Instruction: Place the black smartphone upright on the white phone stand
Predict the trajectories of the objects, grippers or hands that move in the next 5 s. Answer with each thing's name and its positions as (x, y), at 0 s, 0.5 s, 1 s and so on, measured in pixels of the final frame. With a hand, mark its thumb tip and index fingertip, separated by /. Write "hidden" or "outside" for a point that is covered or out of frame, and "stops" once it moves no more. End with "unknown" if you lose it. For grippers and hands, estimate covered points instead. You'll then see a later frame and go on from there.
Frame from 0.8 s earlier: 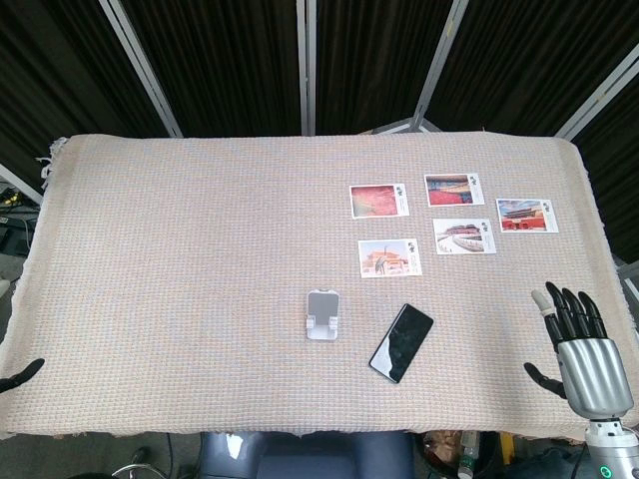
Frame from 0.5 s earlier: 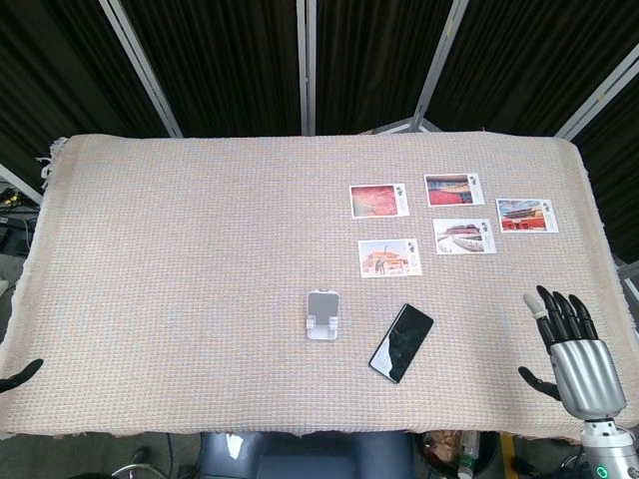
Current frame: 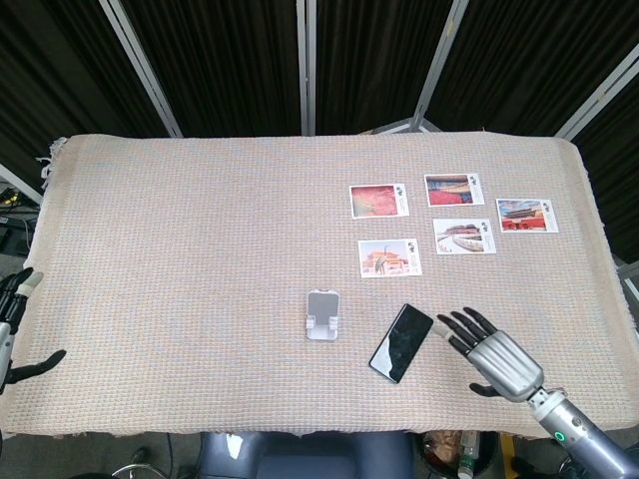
black smartphone: (401, 343) (401, 343) (401, 343) (401, 343) (399, 327) (380, 299) (342, 294) (316, 293) (318, 290) (326, 293) (320, 294)
left robot hand: (65, 352)/(41, 274) (57, 350)/(33, 274) (50, 351)/(22, 275) (52, 350)/(26, 274) (54, 349)/(26, 273) (50, 349)/(19, 272) (44, 349)/(11, 272) (40, 344)/(7, 268) stops
right robot hand: (471, 386)/(430, 323) (432, 380)/(377, 349) (416, 368)/(368, 350) (413, 364)/(371, 350) (410, 347)/(370, 340) (393, 320)/(351, 320) (360, 309)/(318, 311) (334, 308)/(295, 306) (337, 304)/(298, 303) (345, 307)/(305, 304) (345, 309)/(287, 313)

